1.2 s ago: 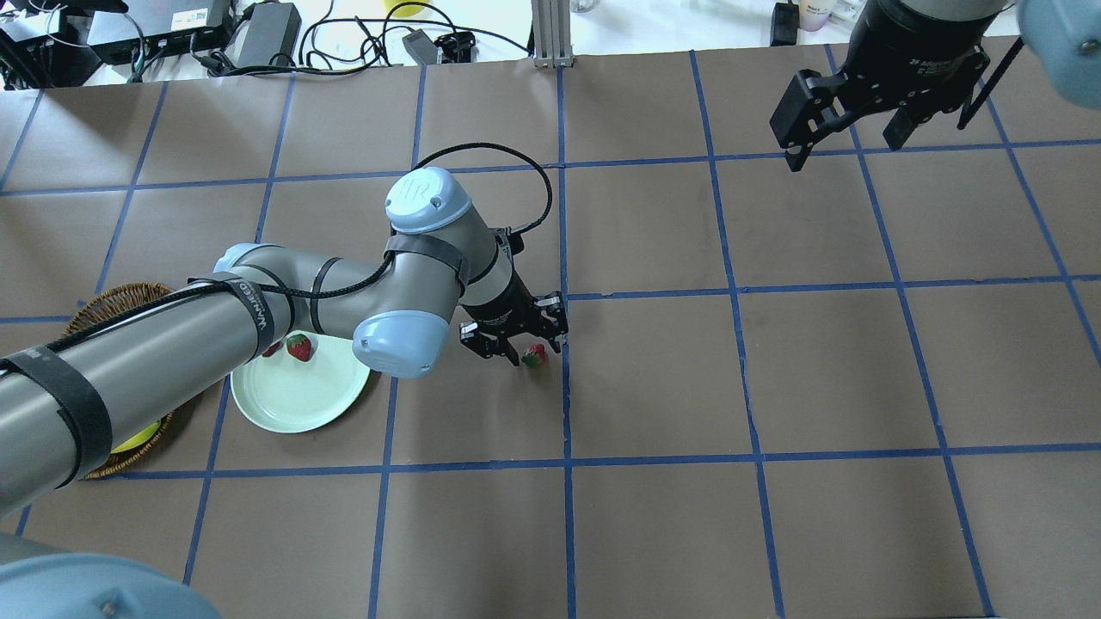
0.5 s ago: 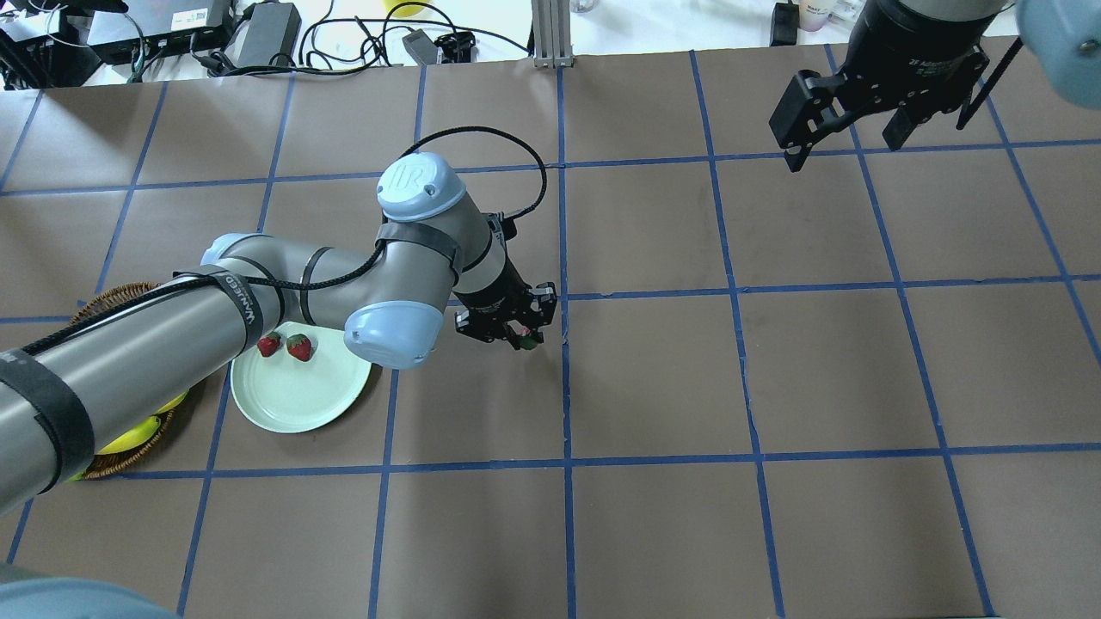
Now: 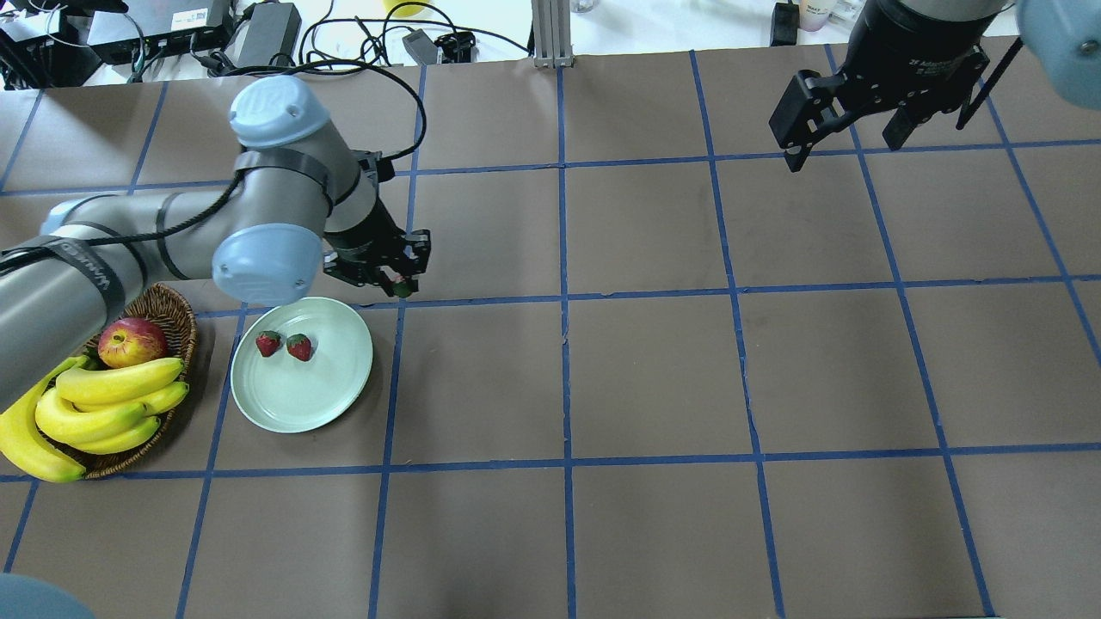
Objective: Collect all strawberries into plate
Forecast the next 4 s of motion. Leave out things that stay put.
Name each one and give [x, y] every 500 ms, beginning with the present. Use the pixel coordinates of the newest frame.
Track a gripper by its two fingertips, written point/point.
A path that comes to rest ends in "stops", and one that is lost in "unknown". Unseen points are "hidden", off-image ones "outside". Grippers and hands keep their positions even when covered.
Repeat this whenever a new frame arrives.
red strawberry: hidden hidden [321, 351] [340, 375] [346, 382] stops
robot's left gripper: [396, 295]/[416, 290] [304, 322]/[325, 318] [302, 339]/[328, 333] [273, 307]/[335, 293] [222, 246]/[295, 231] [197, 226]/[278, 212] [235, 231]/[321, 217] [236, 234]/[322, 230] [220, 238]/[306, 236]

